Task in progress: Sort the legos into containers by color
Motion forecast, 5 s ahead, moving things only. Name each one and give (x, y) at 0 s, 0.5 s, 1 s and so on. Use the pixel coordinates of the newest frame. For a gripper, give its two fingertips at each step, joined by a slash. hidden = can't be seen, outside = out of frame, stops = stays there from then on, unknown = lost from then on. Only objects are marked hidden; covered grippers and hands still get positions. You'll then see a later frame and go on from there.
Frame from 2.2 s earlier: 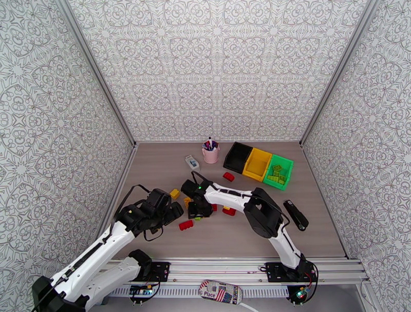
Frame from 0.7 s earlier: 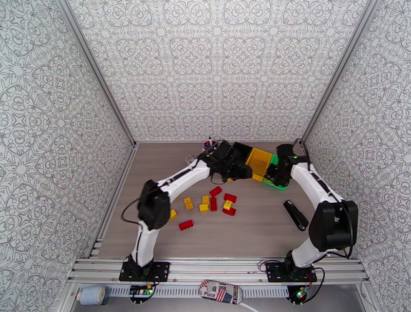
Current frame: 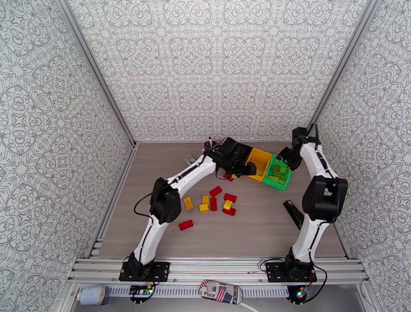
red lego brick: (229, 211) (229, 211) (229, 211) (229, 211) (229, 211) (223, 213) (215, 216) (214, 217) (215, 216) (238, 194) (253, 173)
left gripper: (235, 177)/(254, 174) (220, 179)/(238, 178) (200, 195)/(218, 193) (194, 207)/(212, 204) (192, 210)/(209, 207) (190, 209)/(206, 205) (187, 208)/(203, 203) (178, 212)/(192, 205) (175, 217)/(188, 208) (203, 198)/(220, 192) (223, 179)/(240, 172)
right gripper: (277, 158)/(290, 169) (270, 161)/(284, 173) (239, 189)/(255, 193) (228, 198)/(244, 202) (223, 202)/(238, 206) (216, 207)/(232, 210) (207, 213)/(224, 215) (206, 218)/(220, 214) (210, 217)/(221, 214) (233, 193)/(244, 195) (249, 169)/(259, 175)

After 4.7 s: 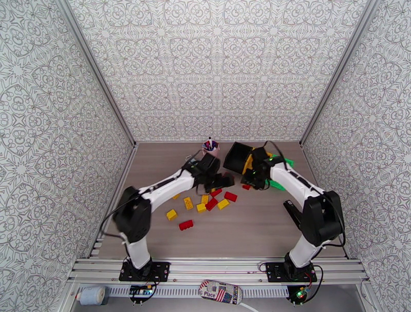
red lego brick: (247, 185) (257, 165) (257, 164) hidden hidden (256, 165) (256, 165) (256, 165) (256, 165) (256, 165) hidden
red lego brick: (231, 196) (231, 196) (231, 196) (231, 196) (231, 196) (231, 196) (231, 196) (230, 195) (230, 195) (235, 192) (250, 176)
left gripper: (215, 190)/(232, 185) (229, 172)/(245, 164) (220, 172)/(237, 166) (199, 191)/(215, 186) (188, 203)/(203, 197) (180, 213)/(194, 205) (176, 211)/(190, 203) (176, 208)/(190, 200) (182, 203)/(197, 195) (193, 193)/(209, 186) (212, 174)/(231, 167)
right gripper: (243, 183)/(253, 187) (253, 160)/(263, 167) (250, 155)/(264, 166) (231, 182)/(248, 186) (225, 200)/(243, 201) (222, 215)/(241, 213) (218, 205)/(236, 202) (219, 196)/(238, 195) (222, 193)/(240, 195) (226, 189)/(243, 192) (243, 171)/(259, 177)

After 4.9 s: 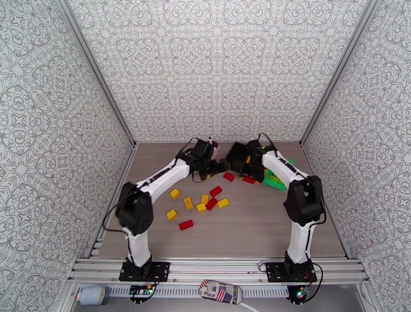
red lego brick: (249, 180) (256, 160) hidden hidden hidden (257, 171) stops
red lego brick: (186, 225) (186, 225) (186, 225) (186, 225) (186, 225) (186, 225) (188, 225) (188, 224) (208, 224) (227, 224) (234, 226)
left gripper: (209, 177)/(228, 169) (224, 166)/(243, 159) (203, 180)/(220, 176) (189, 199)/(208, 194) (181, 219)/(203, 212) (176, 231)/(201, 222) (177, 229)/(201, 221) (178, 227)/(201, 222) (198, 225)/(219, 223) (218, 222)/(237, 225) (216, 220)/(236, 223)
right gripper: (241, 176)/(258, 181) (250, 152)/(266, 159) (239, 165)/(255, 170) (229, 184)/(246, 186) (226, 203)/(243, 204) (224, 215)/(242, 215) (225, 217)/(243, 217) (227, 217)/(245, 218) (235, 220)/(253, 223) (244, 223)/(262, 227) (244, 222)/(263, 226)

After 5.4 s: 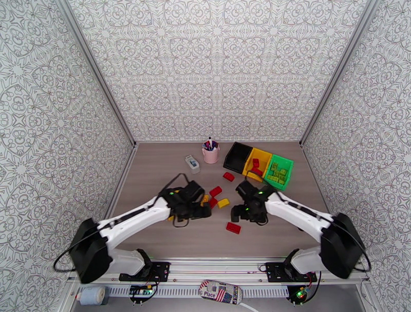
red lego brick: (233, 228) (233, 228) (232, 230) (232, 236) (230, 240) (232, 232) (241, 206) (255, 170) (259, 164) (258, 166) (258, 168)
left gripper: (189, 218)/(209, 215) (176, 220)/(193, 213) (176, 221)/(193, 214) (176, 222)/(193, 215) (176, 223)/(194, 215) (181, 221)/(199, 213) (196, 210)/(214, 201) (221, 182)/(238, 172) (217, 175)/(235, 170) (212, 182)/(229, 182) (208, 189)/(222, 195)
right gripper: (234, 221)/(252, 221) (219, 222)/(239, 219) (214, 230)/(234, 225) (216, 238)/(236, 232) (219, 245)/(236, 239) (226, 234)/(237, 232) (236, 205)/(246, 207) (251, 165)/(261, 172) (255, 157)/(268, 168) (250, 179)/(263, 188) (245, 202)/(259, 209)

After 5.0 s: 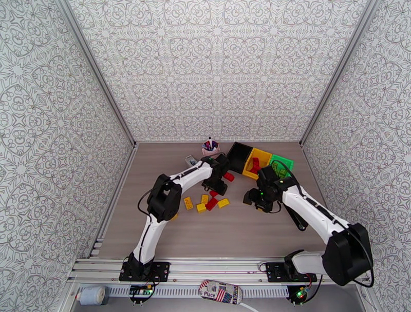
red lego brick: (215, 191) (215, 192) (215, 193) hidden (218, 188) (218, 187) (217, 187) (234, 174) (251, 165) (255, 162) (257, 162)
left gripper: (208, 189)/(222, 195) (209, 191)/(220, 196) (211, 190)/(218, 194) (213, 186)/(219, 186) (215, 191)/(218, 186) (216, 190)/(219, 184) (215, 190)/(219, 182) (209, 186)/(212, 177) (204, 192)/(210, 188) (205, 200)/(215, 201) (206, 201)/(217, 205)
right gripper: (245, 202)/(259, 209) (246, 202)/(259, 209) (244, 200)/(257, 208) (235, 185)/(247, 196) (225, 175)/(234, 186) (218, 178)/(226, 187) (219, 181)/(226, 187) (235, 168)/(241, 175) (253, 154)/(259, 162) (255, 159)/(265, 169) (249, 185)/(261, 193)

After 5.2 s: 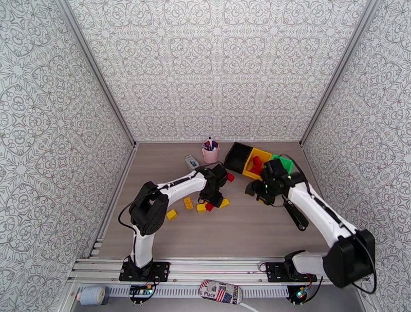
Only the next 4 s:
red lego brick: (211, 204) (211, 204) (209, 204) (208, 204) hidden (221, 189) (222, 190) (223, 191) (227, 186)
left gripper: (206, 202)/(218, 207) (206, 200)/(218, 205) (205, 202)/(215, 207) (204, 204)/(213, 208) (208, 203)/(216, 206) (219, 196)/(223, 191) (220, 196)/(225, 190) (219, 195)/(223, 188) (213, 192)/(216, 182)
right gripper: (247, 193)/(259, 200) (251, 199)/(265, 208) (252, 202)/(266, 213) (252, 205)/(266, 216) (246, 200)/(260, 212) (231, 183)/(242, 195) (225, 182)/(234, 193) (223, 184)/(230, 193) (226, 180)/(234, 187)

